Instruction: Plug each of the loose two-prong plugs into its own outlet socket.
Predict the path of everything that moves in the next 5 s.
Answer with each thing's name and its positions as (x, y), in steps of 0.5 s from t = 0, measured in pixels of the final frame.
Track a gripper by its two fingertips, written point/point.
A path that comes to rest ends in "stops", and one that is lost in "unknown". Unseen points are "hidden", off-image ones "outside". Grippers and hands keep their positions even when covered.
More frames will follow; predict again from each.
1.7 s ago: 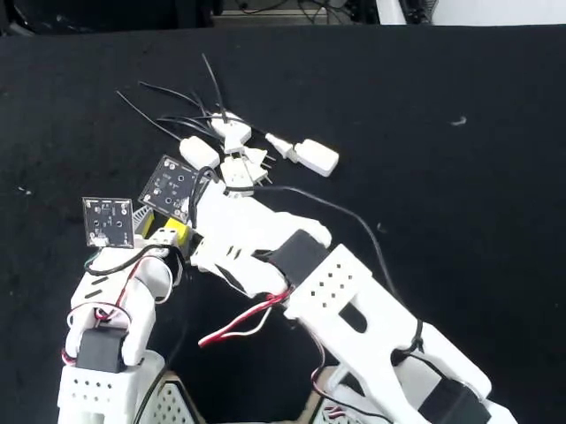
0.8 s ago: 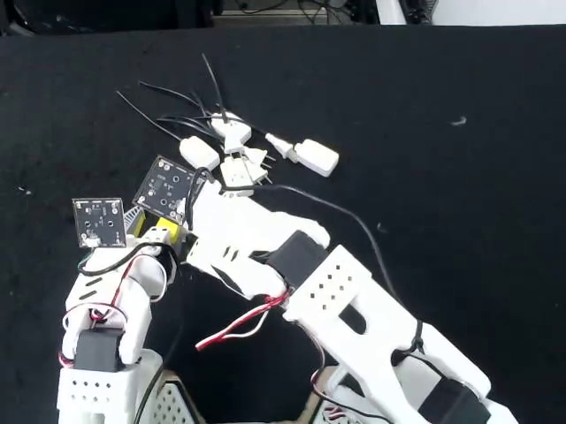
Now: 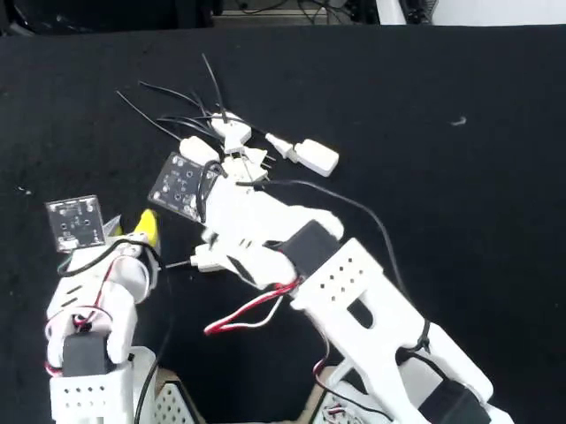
left gripper: (120, 216)/(149, 210) (116, 244)/(134, 241) (111, 272)/(120, 273) (111, 274)/(119, 275) (111, 274)/(119, 275) (111, 274)/(119, 275) (111, 274)/(119, 275) (111, 274)/(119, 275) (106, 277)/(114, 277) (80, 290)/(89, 289) (65, 299)/(73, 296)
right gripper: (225, 230)/(218, 240) (227, 233)/(220, 244) (228, 236)/(223, 247) (228, 235)/(223, 247) (228, 235)/(223, 246) (229, 236)/(224, 247) (229, 234)/(225, 247) (228, 230)/(224, 245) (224, 225)/(221, 243) (218, 241)/(215, 262) (215, 250)/(212, 273)

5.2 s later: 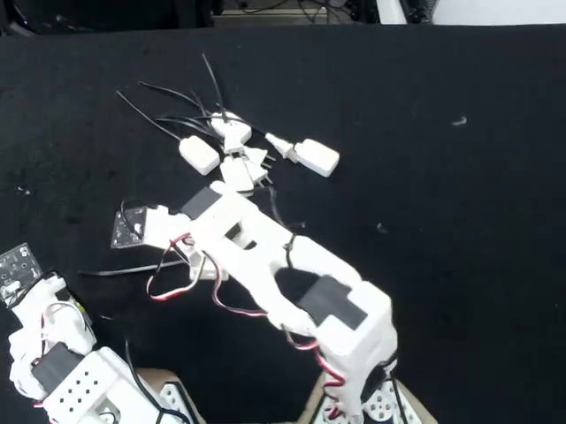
white outlet socket with black cord: (215, 263) hidden hidden hidden hidden hidden hidden (440, 132) hidden hidden (432, 131)
right gripper: (215, 250)/(212, 273) (236, 228)/(227, 248) (257, 206)/(242, 223) (384, 159)/(361, 166) (437, 140)/(413, 142) (455, 133)/(431, 132) (454, 132)/(430, 131) (453, 132)/(430, 131) (463, 128)/(437, 124) (471, 122)/(443, 115) (473, 107)/(441, 100)

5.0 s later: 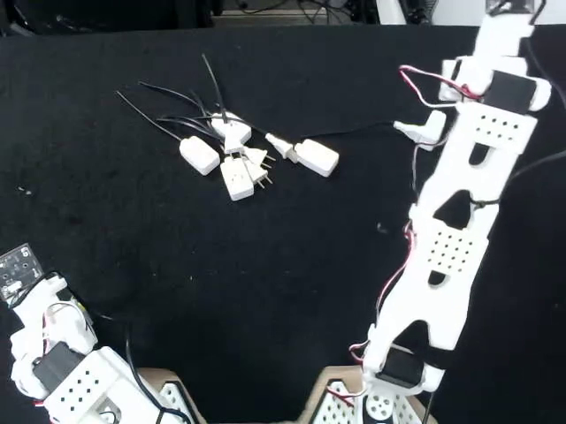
right gripper: (473, 107)/(441, 100) (430, 121)/(402, 117) (424, 130)/(397, 130) (389, 138)/(362, 141) (360, 148)/(334, 155) (346, 158)/(321, 167) (339, 160)/(313, 170) (335, 156)/(307, 168) (332, 154)/(307, 170) (325, 156)/(305, 171) (324, 154)/(305, 169)

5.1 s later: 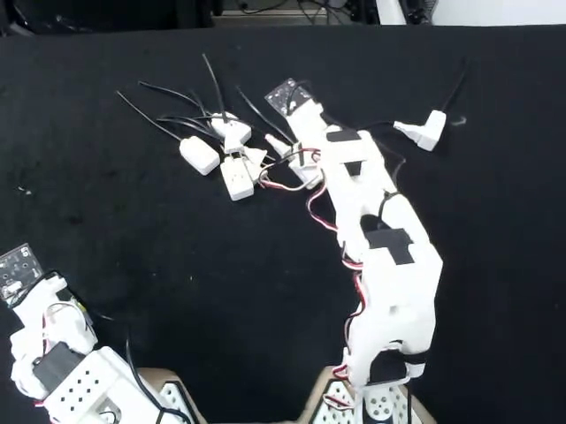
left gripper: (65, 299)/(73, 297) (65, 299)/(73, 297) (66, 296)/(74, 294) (69, 291)/(78, 289) (71, 286)/(81, 285) (88, 265)/(105, 263) (143, 246)/(168, 247) (156, 242)/(180, 242) (161, 242)/(184, 243) (167, 243)/(188, 243) (170, 243)/(190, 244)
right gripper: (325, 154)/(305, 168) (333, 154)/(313, 168) (334, 166)/(311, 180) (329, 188)/(303, 201) (324, 209)/(295, 221) (341, 198)/(308, 207) (341, 201)/(309, 210) (339, 197)/(308, 206) (333, 176)/(302, 184) (327, 156)/(296, 162) (321, 144)/(291, 151)

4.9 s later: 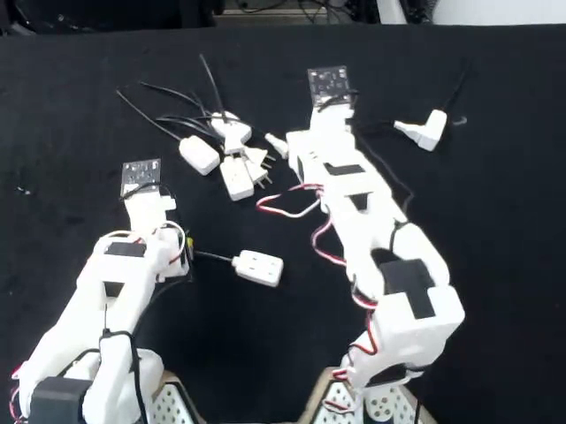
left gripper: (170, 243)/(190, 244) (170, 243)/(190, 244) (170, 243)/(190, 244) (170, 243)/(190, 244) (170, 243)/(190, 244) (170, 243)/(190, 244) (170, 243)/(190, 244) (170, 243)/(190, 244) (170, 243)/(190, 244) (157, 234)/(179, 235) (161, 158)/(187, 160)
right gripper: (324, 142)/(293, 148) (311, 149)/(283, 160) (307, 146)/(280, 159) (302, 148)/(275, 160) (297, 151)/(271, 163) (310, 147)/(283, 158) (311, 140)/(283, 150) (311, 144)/(287, 156) (310, 149)/(290, 163) (279, 192)/(264, 206) (299, 214)/(286, 225)

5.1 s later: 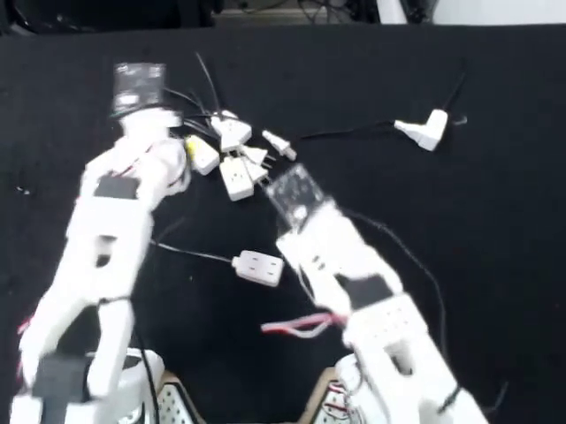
white two-prong plug with black cord: (279, 145) hidden hidden hidden hidden (283, 142) hidden hidden hidden hidden (234, 171)
white outlet socket with black cord: (199, 155) (199, 155) (199, 155) (199, 155) (191, 156) (180, 157) (180, 157) (180, 157) (180, 157) (179, 156) (176, 154)
white outlet socket with black cord: (237, 178) hidden hidden hidden hidden hidden (190, 191) (190, 191) (190, 191) (190, 191) hidden
white two-prong plug with black cord: (230, 140) hidden (230, 140) (230, 140) (230, 140) hidden (207, 146) (207, 146) (206, 150) (205, 154) hidden
white two-prong plug with black cord: (255, 155) hidden hidden hidden hidden hidden hidden (222, 176) (222, 176) hidden (217, 175)
white two-prong plug with black cord: (256, 171) hidden hidden hidden hidden hidden hidden (212, 192) hidden hidden (207, 196)
left gripper: (163, 140)/(189, 142) (267, 162)/(287, 175) (276, 148)/(299, 152) (281, 153)/(303, 158) (271, 167)/(290, 172) (269, 169)/(287, 176) (296, 144)/(318, 151) (301, 136)/(322, 141) (295, 158)/(308, 163) (269, 172)/(279, 176) (230, 162)/(239, 165)
right gripper: (305, 217)/(293, 227) (316, 224)/(306, 231) stops

